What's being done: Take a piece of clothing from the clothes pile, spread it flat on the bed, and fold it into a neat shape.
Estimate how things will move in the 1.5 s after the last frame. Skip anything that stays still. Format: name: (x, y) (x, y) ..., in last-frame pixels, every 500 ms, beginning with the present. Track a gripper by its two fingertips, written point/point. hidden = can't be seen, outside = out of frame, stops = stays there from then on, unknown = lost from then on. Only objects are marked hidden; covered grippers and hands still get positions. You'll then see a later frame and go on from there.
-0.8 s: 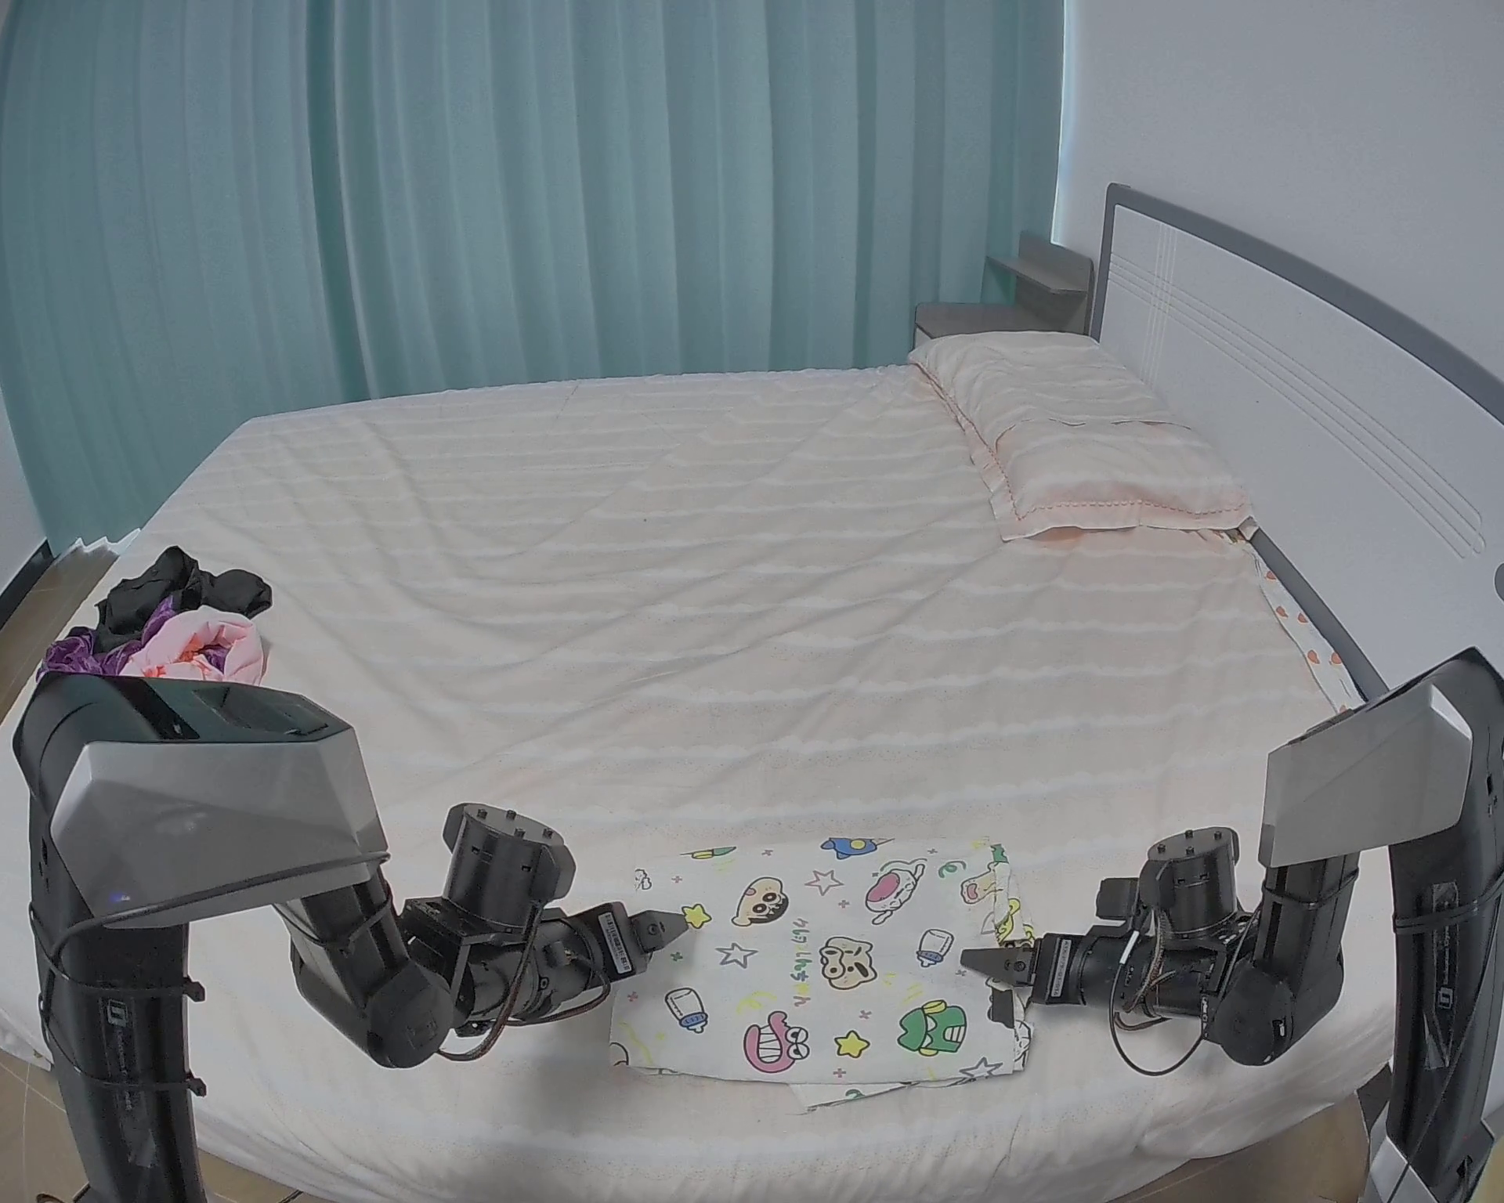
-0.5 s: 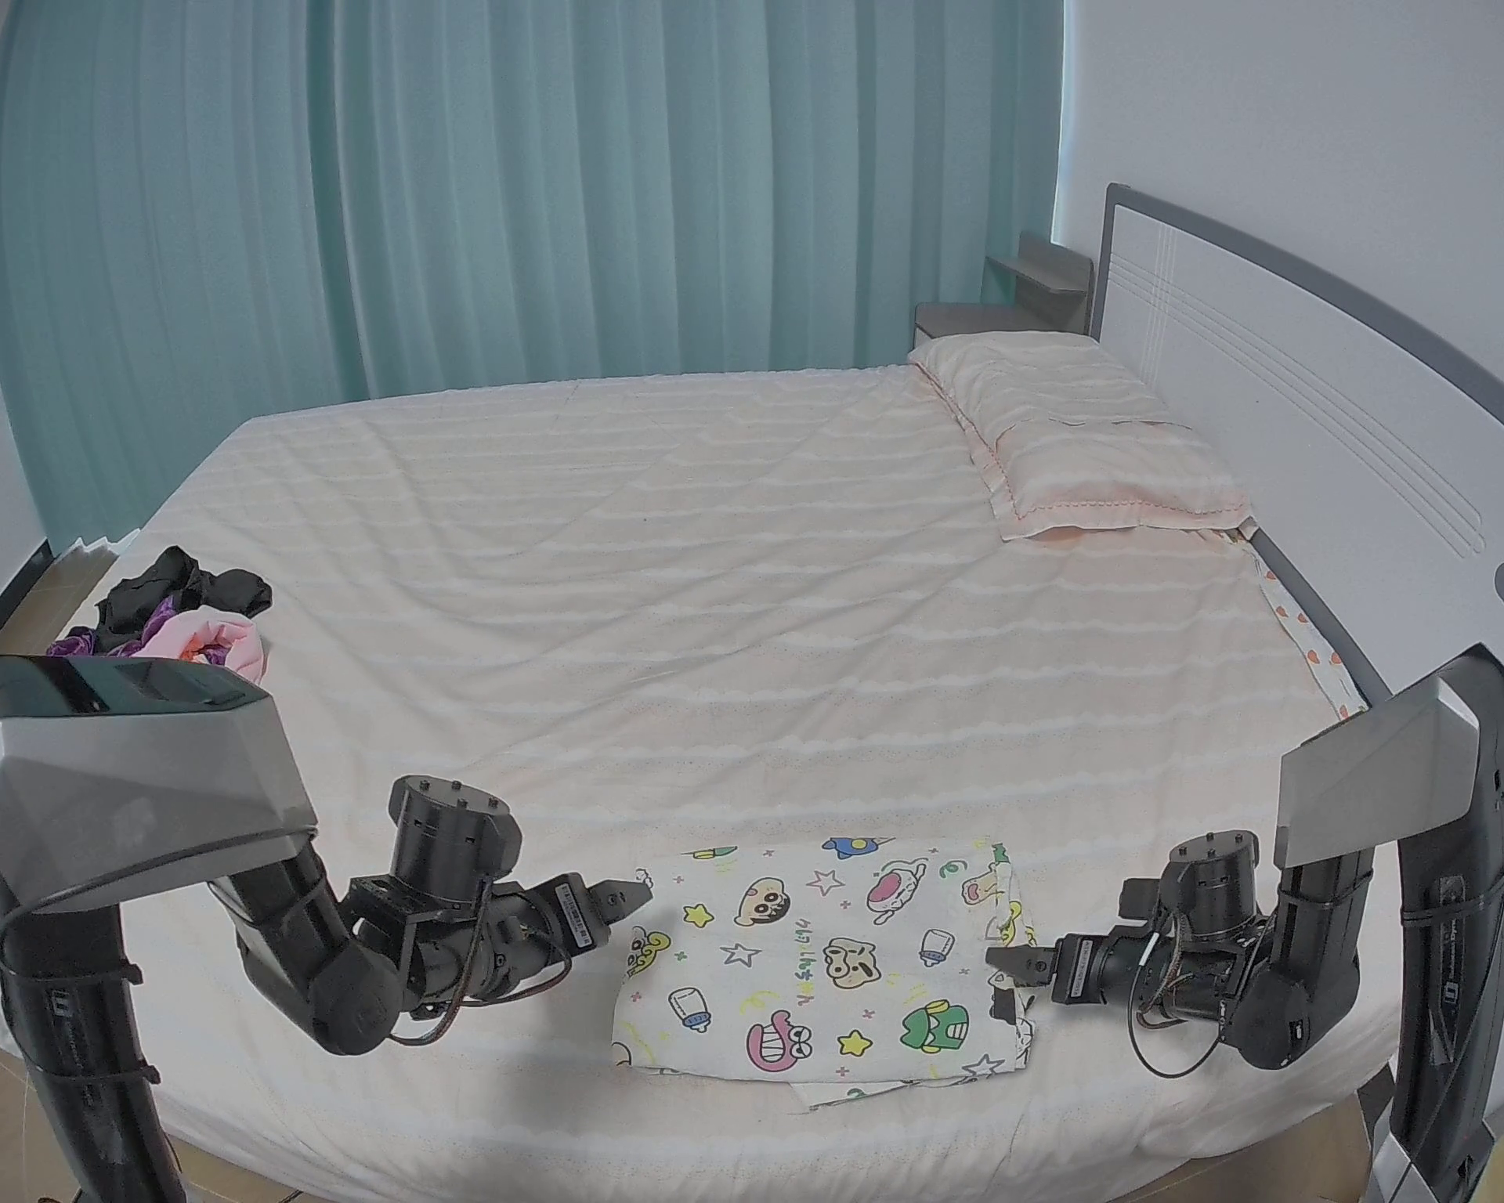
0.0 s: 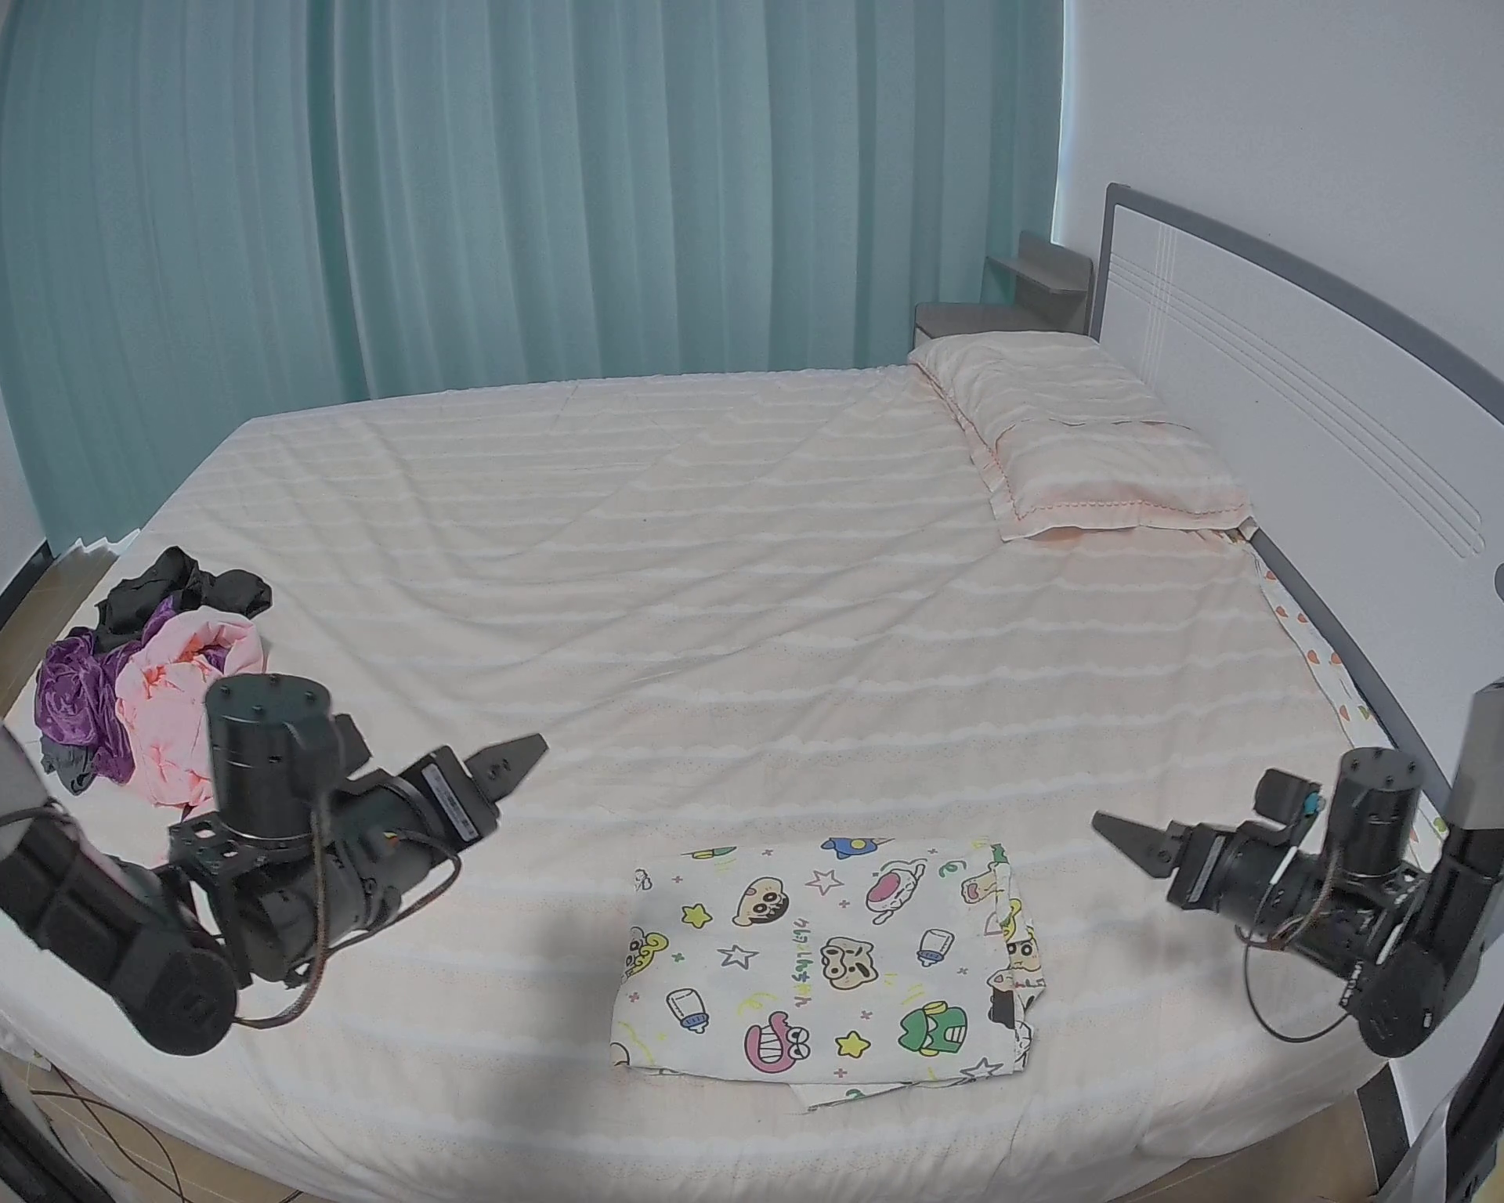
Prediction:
robot's left gripper: (424, 798)/(519, 735) (188, 728)/(265, 643) outside/(56, 756) (43, 977)/(127, 997)
robot's right gripper: (1117, 800)/(1187, 812) (1291, 772)/(1347, 777) (1387, 946)/(1449, 908) (1398, 1024)/(1485, 956)

